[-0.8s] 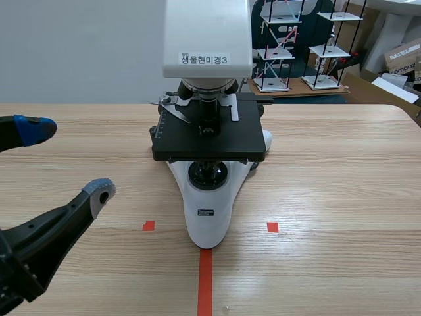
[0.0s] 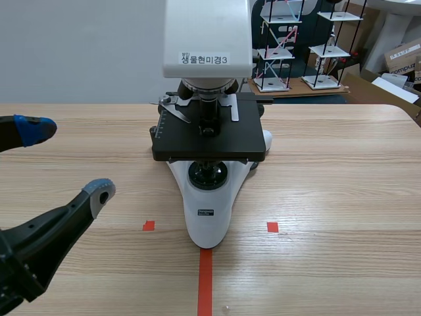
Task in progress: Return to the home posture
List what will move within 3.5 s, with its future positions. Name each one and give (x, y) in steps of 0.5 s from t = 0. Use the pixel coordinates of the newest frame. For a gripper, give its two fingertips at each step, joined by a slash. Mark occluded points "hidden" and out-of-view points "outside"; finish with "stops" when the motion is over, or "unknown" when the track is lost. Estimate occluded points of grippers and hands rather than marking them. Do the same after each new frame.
right gripper: outside (389, 53)/(324, 80) (382, 162)/(321, 194) (385, 165)/(323, 200) (386, 161)/(322, 196) stops

